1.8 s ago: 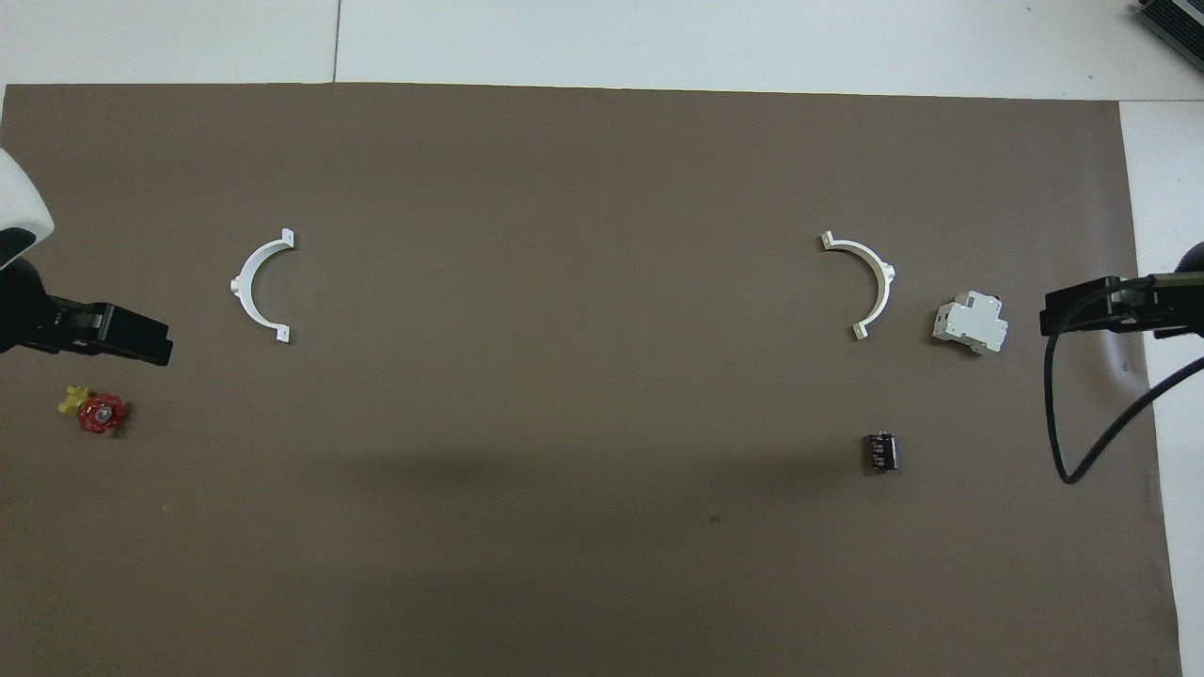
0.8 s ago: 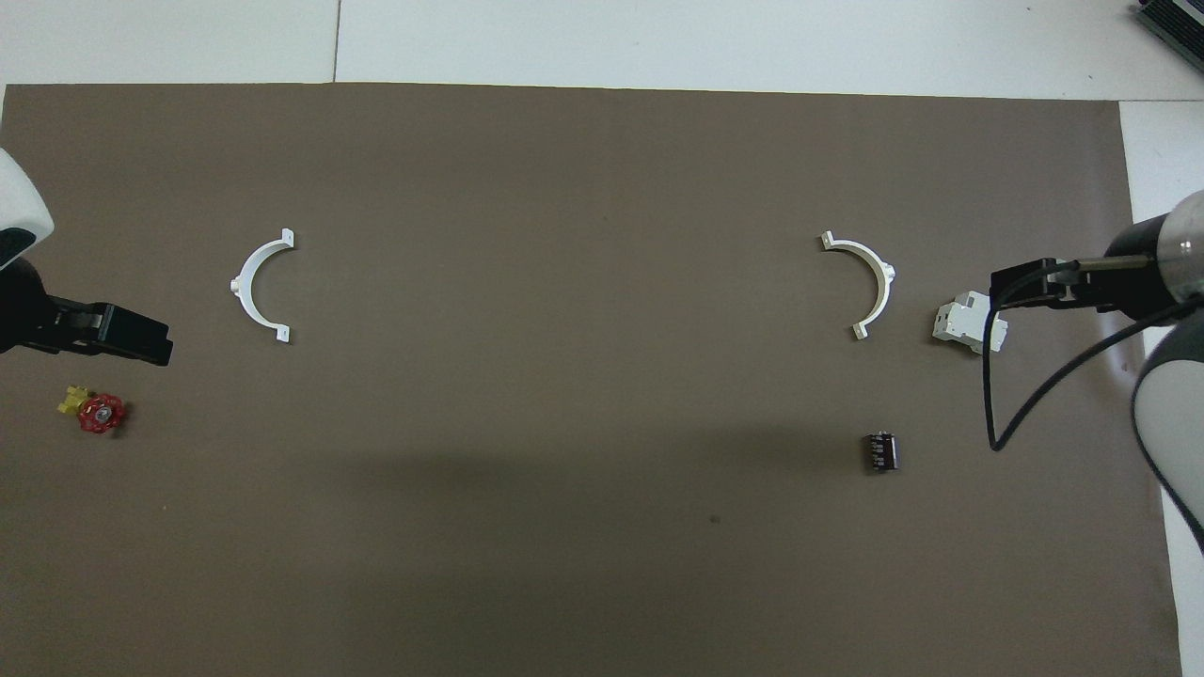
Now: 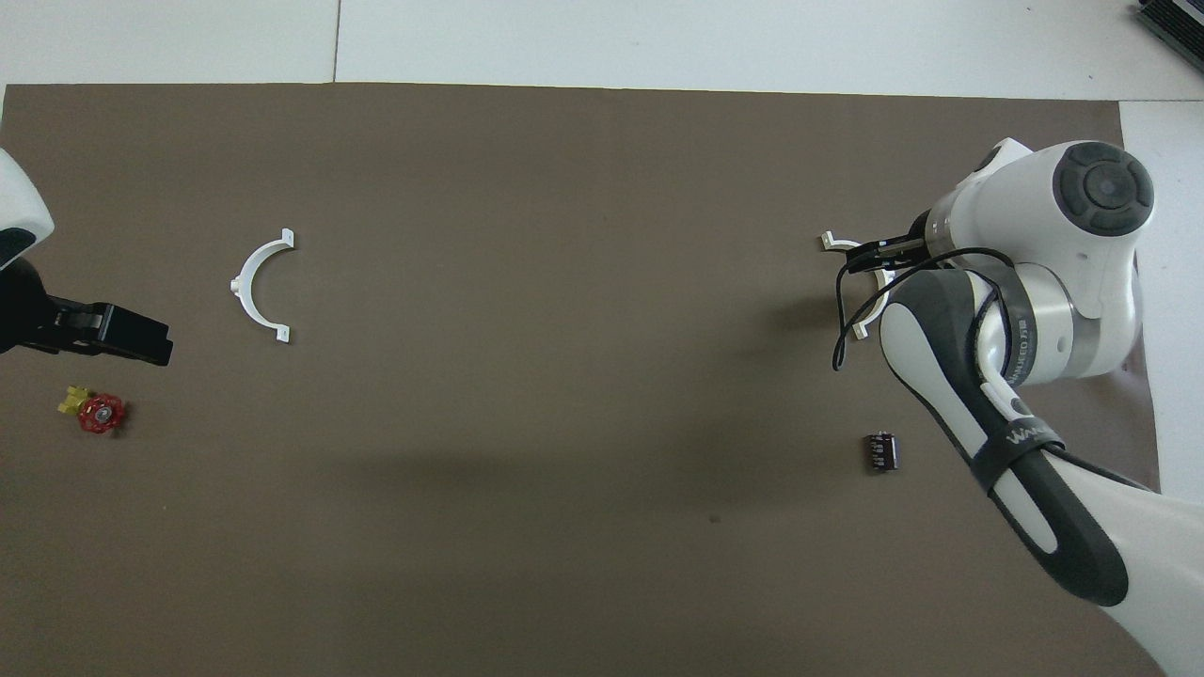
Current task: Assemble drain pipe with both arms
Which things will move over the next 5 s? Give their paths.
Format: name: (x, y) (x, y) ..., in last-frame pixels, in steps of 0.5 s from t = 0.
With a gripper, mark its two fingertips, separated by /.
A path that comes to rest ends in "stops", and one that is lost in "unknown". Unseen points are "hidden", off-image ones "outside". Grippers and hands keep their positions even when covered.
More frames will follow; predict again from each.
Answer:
white half-ring pipe clamp: (862, 284) (862, 284) (862, 284) (862, 284) (775, 283) (638, 319) (594, 343) stops
robot's left gripper: (158, 351)/(54, 341) (158, 351)/(54, 341) (158, 351)/(55, 341) (172, 341)/(71, 331) (191, 311)/(99, 305) (214, 281)/(133, 278) (240, 274)/(168, 273) (248, 271)/(193, 271) (249, 276)/(207, 276) (252, 280)/(215, 280) (245, 280)/(231, 280)
robot's right gripper: (930, 253)/(860, 262) (916, 251)/(852, 269) (912, 258)/(867, 276) (887, 265)/(874, 270) (800, 272)/(785, 274) (651, 321)/(636, 322) (626, 336)/(612, 338) (617, 341)/(603, 343) (626, 342)/(594, 345) (673, 296)/(604, 295) (853, 254)/(774, 239)

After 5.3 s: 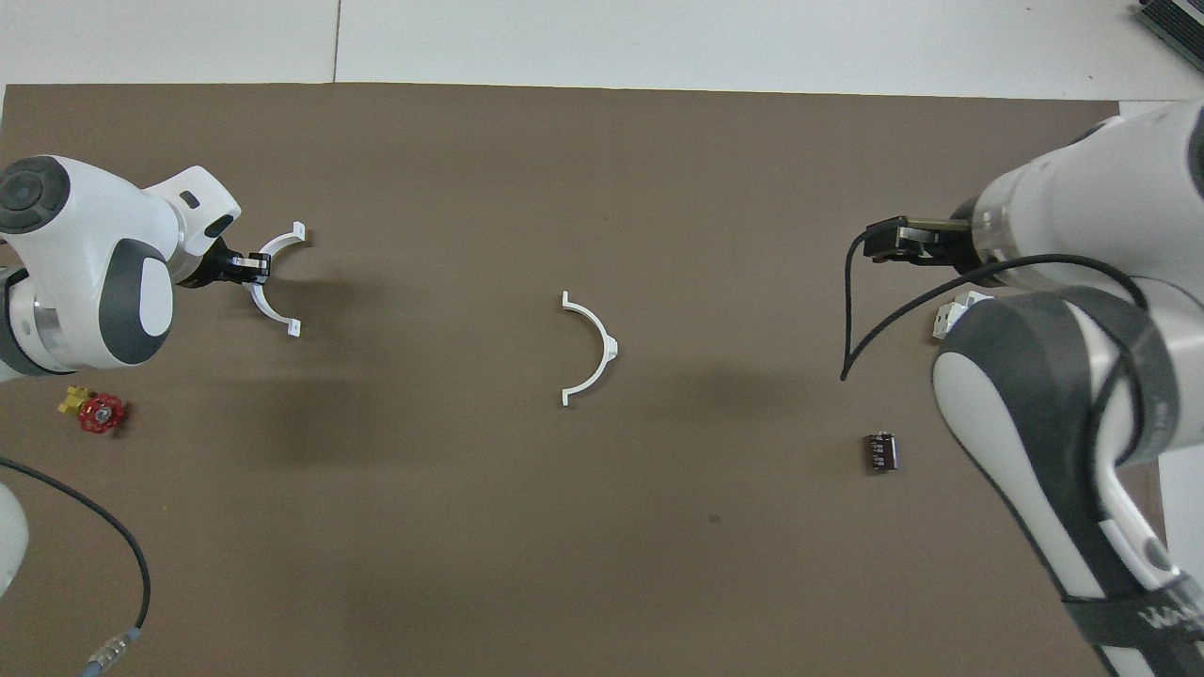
white half-ring pipe clamp: (273, 280) (365, 291) (425, 319) (479, 334) (512, 336) (521, 337) (526, 341) (528, 344) stops
robot's left gripper: (257, 274)/(242, 274) (345, 284)/(330, 284) (428, 324)/(414, 323) (480, 335)/(466, 335) (500, 329)/(486, 328) (508, 330)/(494, 329) (514, 334)/(500, 333) (518, 339)/(504, 338) stops
robot's right gripper: (953, 263)/(866, 251) (1147, 323)/(1036, 310) (1142, 334)/(1034, 319) stops

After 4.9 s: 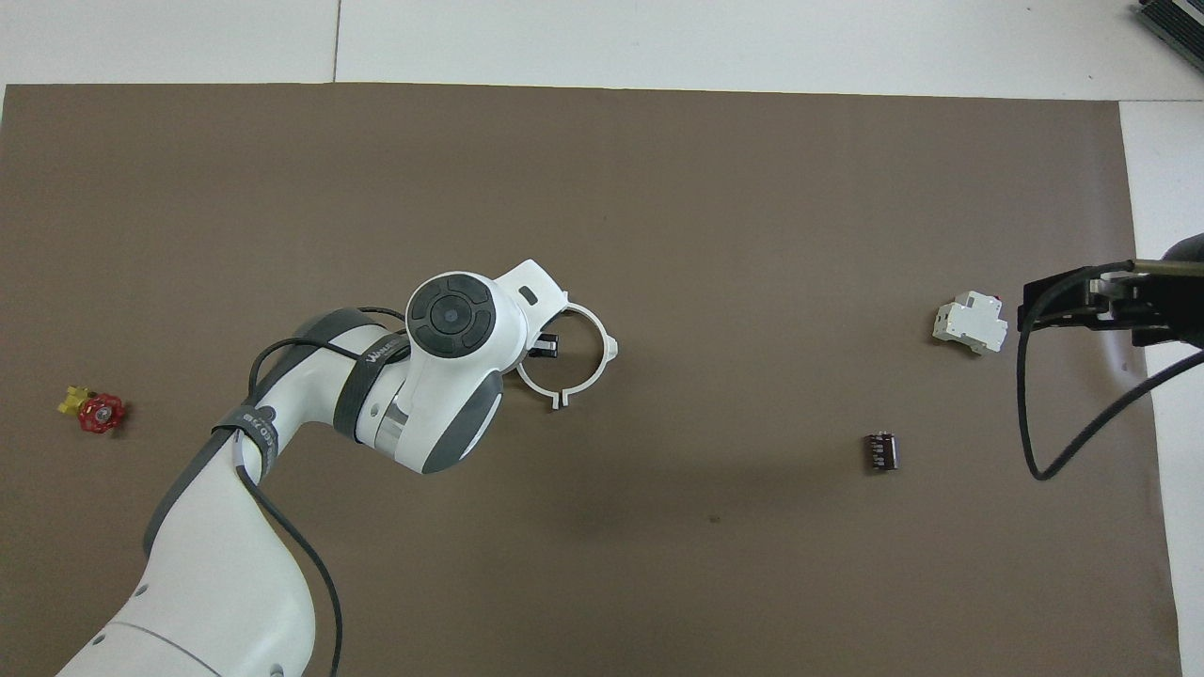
robot's left gripper: (519, 345)/(505, 344) (519, 345)/(505, 344) (519, 345)/(505, 344) (519, 345)/(505, 344) (522, 346)/(508, 345) (528, 343)/(511, 342) (552, 332)/(487, 329) (486, 302)/(417, 300) (338, 291)/(260, 286) (196, 290)/(105, 282) (85, 294)/outside

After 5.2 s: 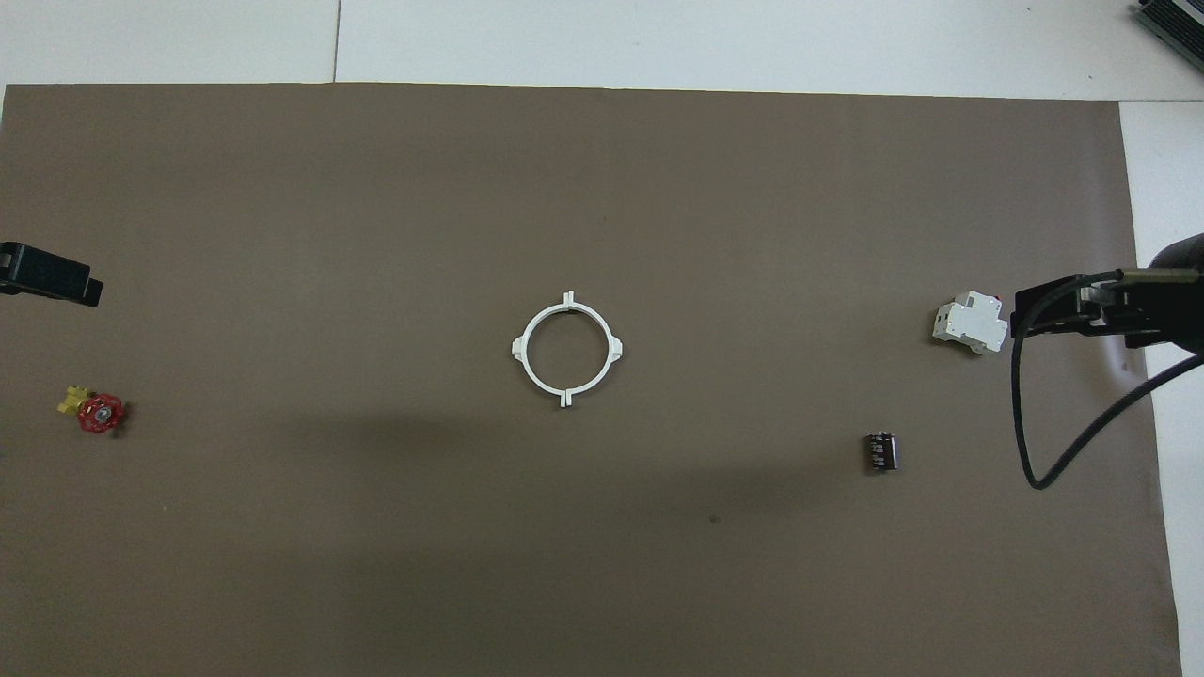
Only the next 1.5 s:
robot's left gripper: (89, 321)/outside (96, 339)/outside stops

